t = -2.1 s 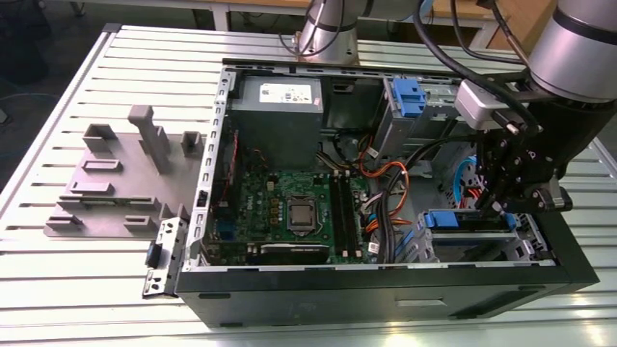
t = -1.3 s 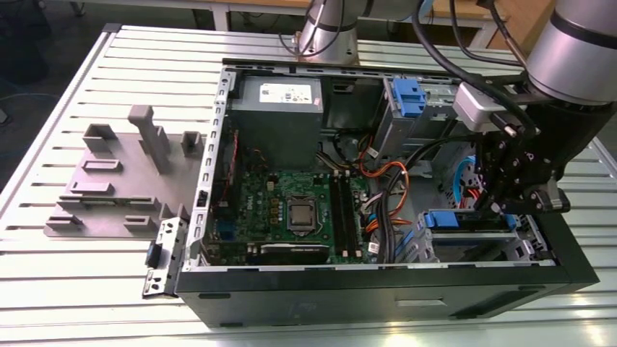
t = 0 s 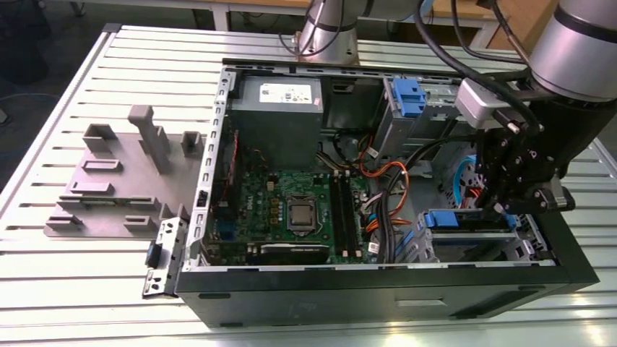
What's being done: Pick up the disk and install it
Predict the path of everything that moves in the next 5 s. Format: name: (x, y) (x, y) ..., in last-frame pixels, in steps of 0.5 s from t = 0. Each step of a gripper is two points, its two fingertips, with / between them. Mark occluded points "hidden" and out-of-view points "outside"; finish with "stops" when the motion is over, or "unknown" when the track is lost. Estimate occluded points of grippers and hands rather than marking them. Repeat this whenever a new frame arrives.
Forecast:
gripper: (484, 207)/(490, 216) (487, 204)/(493, 214) (490, 209)/(490, 209) (490, 209)/(490, 209) (490, 208)/(491, 209) (490, 208)/(490, 209) (486, 208)/(486, 209) (480, 209)/(480, 209) (480, 208)/(480, 209) (482, 207)/(482, 207) (485, 204)/(485, 204)

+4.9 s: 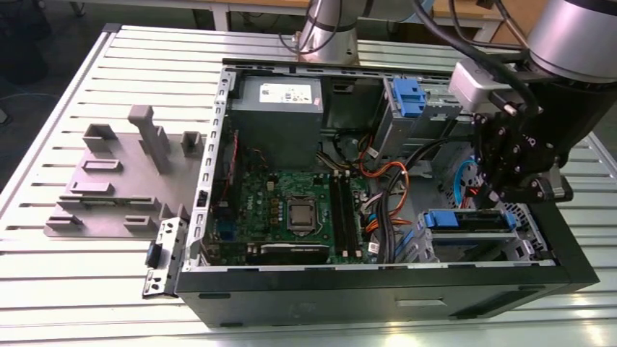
gripper: (484, 204)/(484, 205) (486, 202)/(486, 202) (485, 198)/(485, 199) (483, 193)/(483, 193) (485, 187)/(486, 187) (487, 182)/(487, 182) (487, 175)/(487, 175) (486, 169)/(487, 169) stops

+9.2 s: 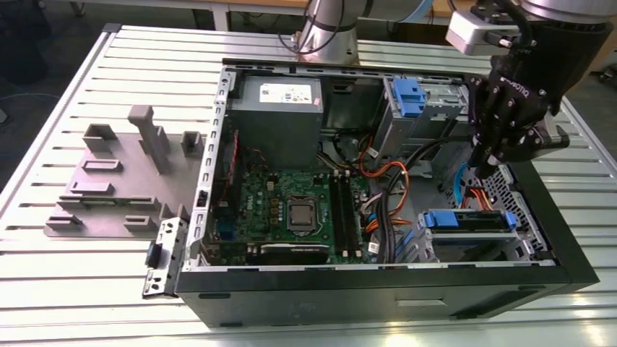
gripper: (476, 165)/(484, 175) (478, 169)/(481, 173) (478, 169)/(481, 173) (476, 168)/(482, 176) (474, 172)/(479, 179) (474, 175)/(476, 179) (472, 174)/(478, 181) (472, 175)/(476, 181) (469, 177)/(472, 180) (468, 178)/(471, 182) (470, 184)/(472, 187)

